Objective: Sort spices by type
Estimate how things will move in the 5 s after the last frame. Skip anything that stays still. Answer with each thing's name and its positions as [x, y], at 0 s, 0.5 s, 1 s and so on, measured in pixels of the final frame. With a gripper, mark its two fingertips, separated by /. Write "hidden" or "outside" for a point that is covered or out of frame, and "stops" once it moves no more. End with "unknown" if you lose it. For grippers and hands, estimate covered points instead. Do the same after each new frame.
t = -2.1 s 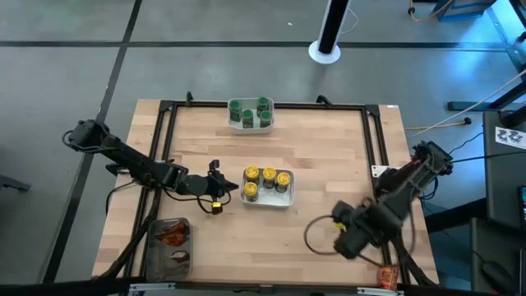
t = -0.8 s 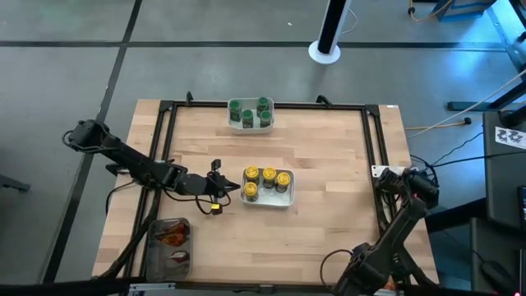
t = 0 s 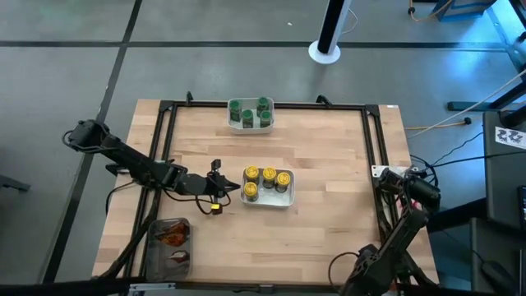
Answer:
robot's left gripper: [240, 187]/[240, 187] [241, 187]/[241, 187] [241, 187]/[241, 187] [241, 187]/[241, 187] [241, 187]/[241, 187] [241, 187]/[241, 187] [241, 187]/[241, 187] [242, 185]/[243, 194] [256, 207]/[255, 221] [271, 211]/[271, 225] [272, 212]/[271, 226]
robot's right gripper: [386, 283]/[404, 277] [372, 278]/[389, 272] [372, 276]/[383, 272] [373, 275]/[381, 272] [377, 272]/[377, 272] [348, 252]/[348, 251] [305, 228]/[305, 227] [283, 219]/[283, 218] [279, 218]/[279, 217] [278, 219]/[278, 218] [274, 223]/[274, 221]

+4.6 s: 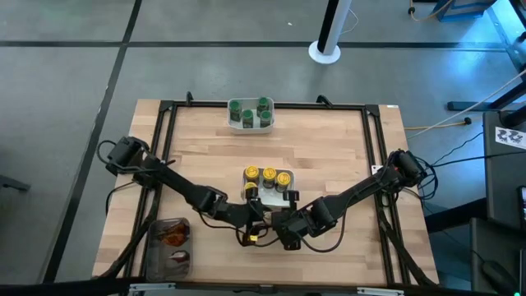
orange-red spice packet: [270, 216] [268, 219] [266, 221] [264, 224] [248, 228] [232, 232] [216, 237] stops
robot's left gripper: [272, 211]/[271, 225] [271, 214]/[270, 227] [270, 219]/[269, 222] [260, 221]/[260, 223] [237, 232]/[237, 234] [222, 240]/[222, 241] [216, 236]/[216, 237] [216, 238]/[217, 240] [218, 235]/[218, 237] stops
robot's right gripper: [278, 219]/[278, 218] [273, 222]/[273, 221] [271, 222]/[271, 221] [277, 233]/[276, 226] [287, 240]/[285, 229] [267, 247]/[265, 236] [234, 241]/[232, 229] [228, 240]/[227, 225] [227, 251]/[223, 227] [221, 247]/[218, 231] [219, 236]/[218, 234]

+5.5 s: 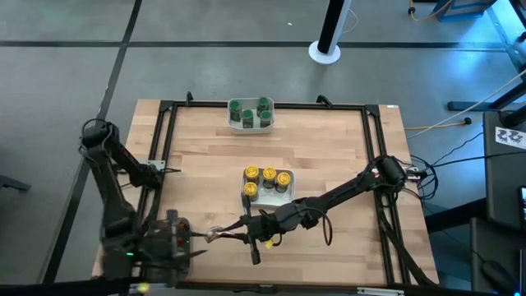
orange-red spice packet: [219, 234] [215, 241] [195, 263] [191, 261] [187, 258] [186, 255] [189, 256] [191, 253] [192, 250] stops
robot's left gripper: [209, 235]/[210, 248] [182, 231]/[181, 244] [183, 230]/[182, 242] [184, 229]/[183, 241] [185, 230]/[184, 242] [177, 257]/[173, 267] [177, 258]/[174, 266] [180, 255]/[175, 269] [191, 246]/[187, 261] [187, 241]/[184, 254] [191, 242]/[188, 255]
robot's right gripper: [219, 235]/[218, 233] [216, 240]/[216, 238] [194, 262]/[194, 260] [184, 267]/[183, 265] [186, 270]/[185, 268] [186, 255]/[187, 253] [189, 257]/[189, 255] [191, 253]/[191, 252] [191, 249]/[191, 247] [189, 251]/[189, 249] [188, 245]/[188, 243]

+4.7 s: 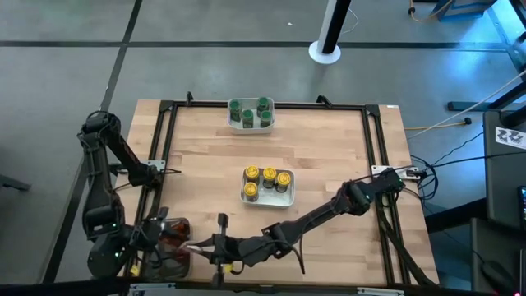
orange-red spice packet: [190, 248] [188, 246] [188, 247] [176, 257] [175, 265] [178, 272] [182, 271] [184, 267] [183, 265] [179, 265] [176, 267]
robot's left gripper: [189, 240]/[186, 253] [191, 242]/[187, 254] [189, 247]/[189, 248] [175, 257]/[175, 258] [174, 271]/[173, 272] [173, 276]/[173, 277] [177, 273]/[177, 274] [179, 267]/[179, 268] [179, 266]/[178, 269] [179, 263]/[179, 271] [177, 264]/[176, 274]
robot's right gripper: [189, 248]/[189, 246] [188, 245]/[188, 243] [188, 249]/[188, 247] [200, 274]/[199, 259] [217, 283]/[216, 267] stops

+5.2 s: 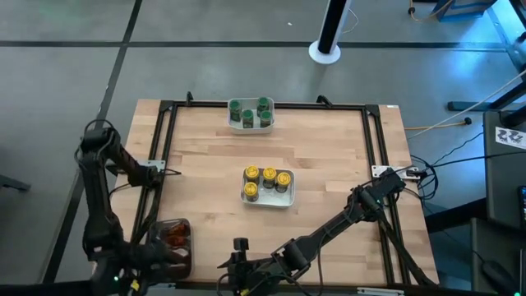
robot's left gripper: [176, 264]/[173, 274] [199, 240]/[197, 250] [212, 207]/[210, 216] [213, 179]/[213, 181] [211, 176]/[211, 177] [211, 177]/[211, 177] [211, 173]/[211, 173] [212, 171]/[212, 172] [216, 169]/[216, 169] [209, 162]/[209, 163] [207, 162]/[207, 163]
robot's right gripper: [219, 284]/[218, 268] [228, 271]/[227, 256] [239, 232]/[239, 225] [244, 211]/[244, 208] [250, 187]/[250, 186] [272, 161]/[272, 160] [294, 158]/[294, 157] [314, 157]/[315, 156] [321, 157]/[321, 156] [322, 154]/[323, 153] [323, 159]/[323, 158]

